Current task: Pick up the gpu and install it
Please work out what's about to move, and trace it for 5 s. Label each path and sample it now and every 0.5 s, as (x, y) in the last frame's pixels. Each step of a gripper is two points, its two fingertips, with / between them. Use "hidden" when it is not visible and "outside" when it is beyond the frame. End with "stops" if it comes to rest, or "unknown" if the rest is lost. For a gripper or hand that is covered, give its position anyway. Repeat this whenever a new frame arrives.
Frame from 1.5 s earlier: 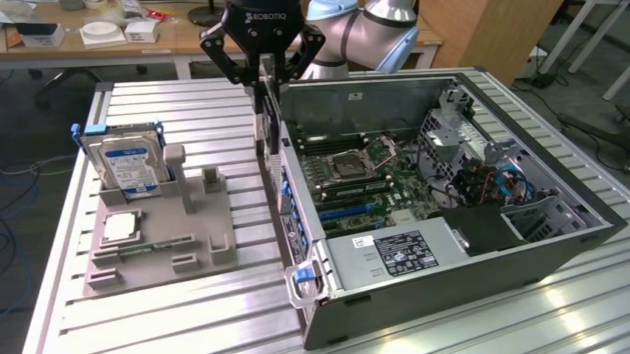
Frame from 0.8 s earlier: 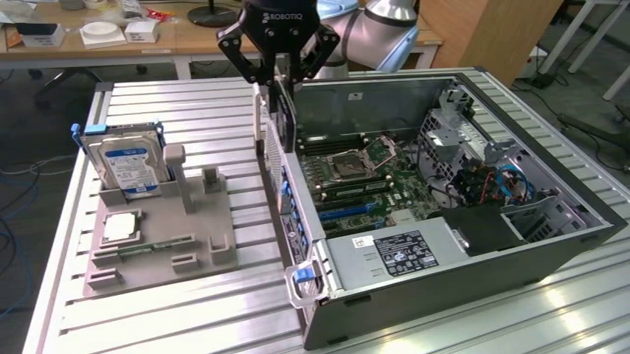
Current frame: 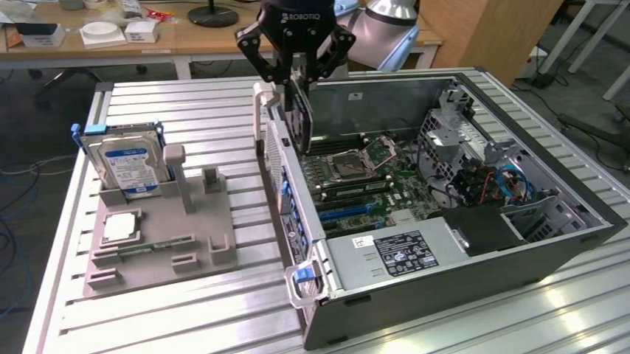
graphics card: (298, 108) (306, 108) (313, 107) (321, 107) (328, 106) (335, 106) (341, 105) (347, 104) (353, 104) (359, 104) (364, 103)
gripper: (300, 109)/(287, 110) (307, 108)/(295, 110) (314, 108)/(302, 109) (322, 107)/(309, 108) (329, 106)/(317, 108) (335, 106)/(323, 107) (340, 105)/(329, 107) (346, 105)/(334, 106) (351, 104)/(339, 106) (356, 104)/(345, 105) (362, 103)/(351, 104)

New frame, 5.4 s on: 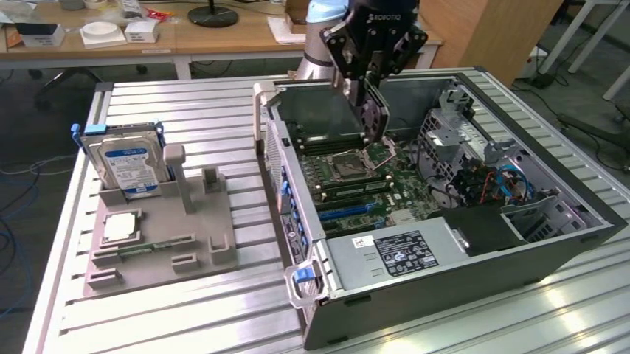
graphics card: (369, 102) (375, 102) (380, 101) (385, 101) (390, 100) (395, 99) (400, 99) (405, 98) (408, 98) (411, 98) (413, 97)
gripper: (367, 103)/(356, 104) (372, 102)/(361, 104) (378, 102)/(367, 103) (383, 101)/(372, 102) (389, 101)/(378, 102) (394, 100)/(383, 101) (399, 100)/(389, 101) (407, 99)/(396, 100) (415, 98)/(405, 100) stops

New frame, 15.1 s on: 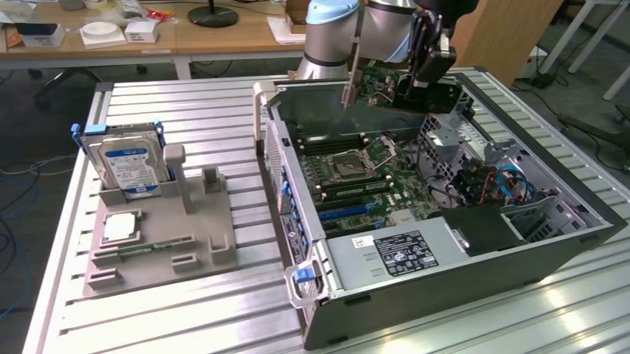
gripper: (411, 92)/(413, 99) (410, 92)/(413, 99) (410, 92)/(413, 99) (409, 92)/(413, 99) (409, 92)/(413, 99) (408, 92)/(413, 99) (408, 91)/(413, 98) (408, 91)/(413, 98) (408, 91)/(413, 98) (407, 94)/(413, 100) (400, 103)/(405, 110)

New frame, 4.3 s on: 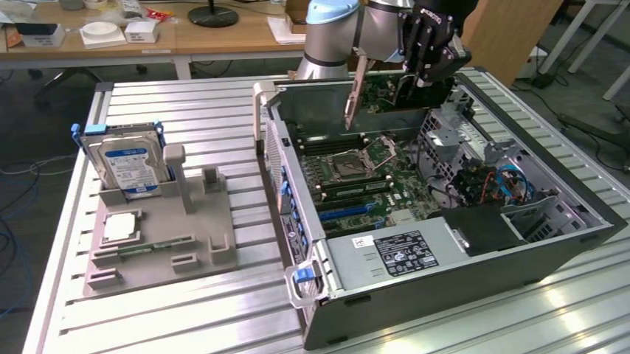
graphics card: (402, 92) (397, 98) (392, 103) (388, 108) (385, 108) (383, 108) (379, 112) (376, 115) (375, 120) (374, 124) (373, 129)
gripper: (408, 92)/(413, 99) (406, 95)/(412, 102) (393, 107)/(398, 115) (393, 107)/(398, 115) (392, 107)/(398, 115) (388, 108)/(394, 115) (384, 109)/(389, 116) (382, 113)/(387, 120) (381, 117)/(386, 124) (380, 119)/(384, 126) (378, 129)/(383, 136)

